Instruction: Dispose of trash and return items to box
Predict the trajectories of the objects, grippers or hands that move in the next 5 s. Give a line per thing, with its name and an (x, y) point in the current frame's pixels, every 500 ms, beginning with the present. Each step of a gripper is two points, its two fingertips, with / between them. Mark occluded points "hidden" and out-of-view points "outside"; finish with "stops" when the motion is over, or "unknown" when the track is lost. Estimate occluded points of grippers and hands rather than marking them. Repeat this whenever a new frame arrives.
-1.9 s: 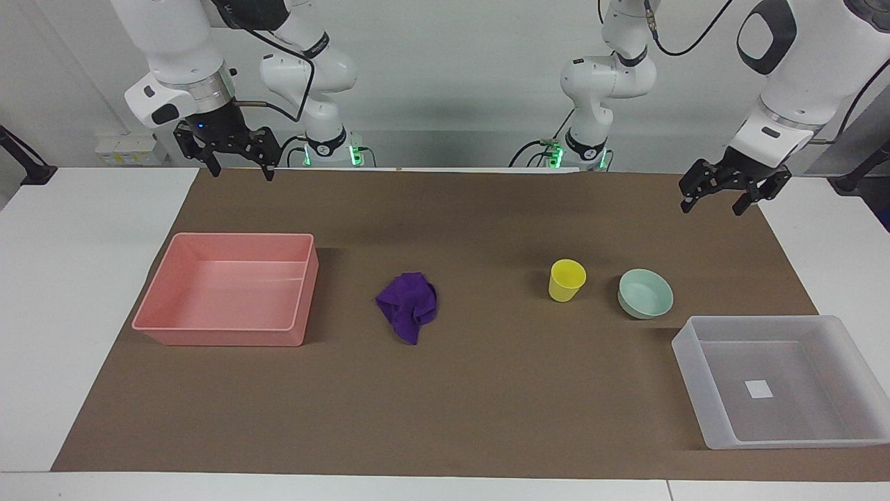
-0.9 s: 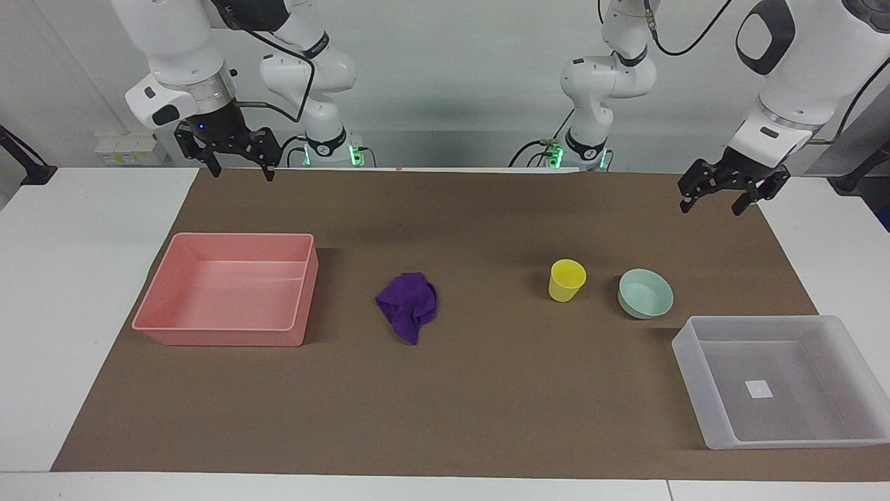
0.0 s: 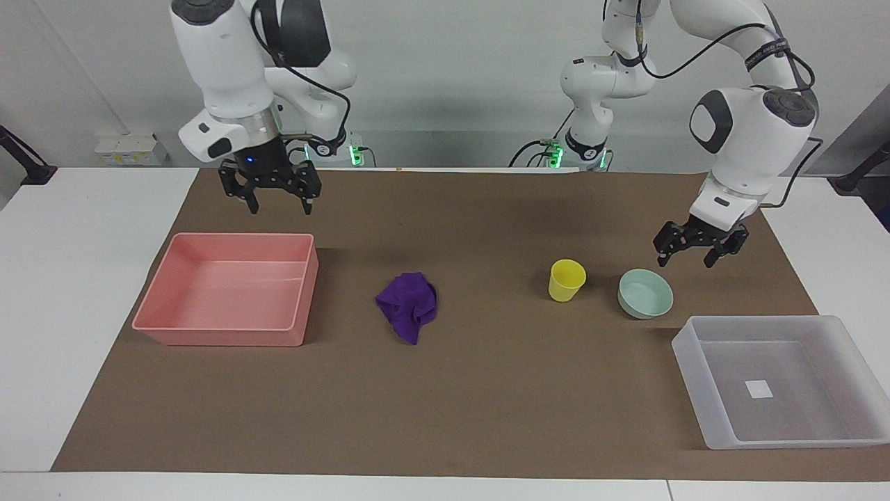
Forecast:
purple cloth: (407, 305) (407, 305) (407, 305) (405, 307) (403, 306) (357, 280) (282, 283) (236, 287) (246, 290) (252, 296) (252, 296)
pale green bowl: (645, 294) (645, 294) (645, 294) (645, 299) (653, 286) (718, 304) (756, 351) (778, 383) (770, 386) (761, 387) (761, 388)
robot's left gripper: (661, 276)/(702, 276) (652, 302)/(691, 301) (645, 310)/(675, 309) (667, 304)/(668, 304) (692, 284)/(694, 284) (746, 305)/(747, 305) (792, 355)/(793, 355) (802, 380)/(803, 380) (785, 386)/(787, 385) (782, 382)/(814, 375) (707, 315)/(753, 315)
robot's right gripper: (289, 230)/(337, 231) (347, 285)/(391, 283) (384, 314)/(422, 309) (393, 314)/(413, 312) (400, 305)/(404, 305) (351, 281)/(356, 281) (256, 286)/(261, 287) (230, 297)/(235, 298) (233, 297)/(253, 298) (219, 291)/(260, 294) (225, 246)/(271, 252)

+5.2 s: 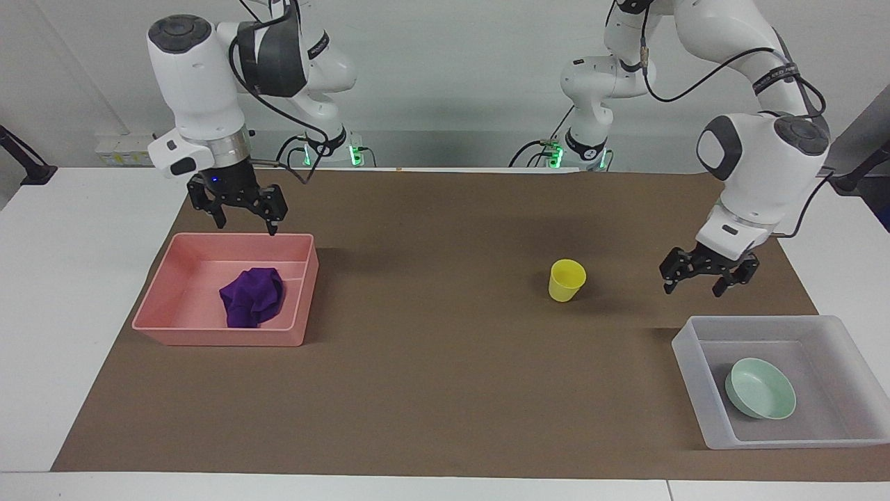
yellow cup: (566, 280) (566, 280) (566, 280) (572, 283) (590, 291) (624, 302) (754, 348) (784, 380) (765, 384) stops
robot's left gripper: (672, 293)/(717, 295) (596, 283)/(637, 289) (575, 285)/(601, 289) (579, 287)/(581, 287) (628, 295)/(630, 295) (737, 316)/(738, 316) (800, 346)/(802, 346) (809, 378)/(810, 378) (784, 384)/(787, 384) (767, 362)/(807, 359) (710, 281)/(762, 287)
robot's right gripper: (224, 227)/(272, 233) (202, 179)/(252, 188) (204, 175)/(253, 182) (206, 170)/(256, 176) stops

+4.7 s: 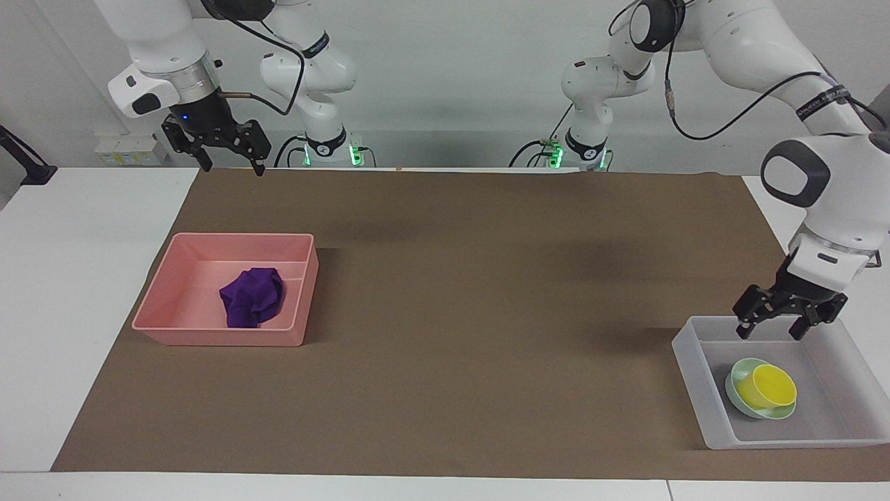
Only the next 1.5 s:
robot's left gripper: (745, 335)/(794, 335) (700, 245)/(752, 251) (687, 193)/(738, 200) (685, 194)/(735, 199)

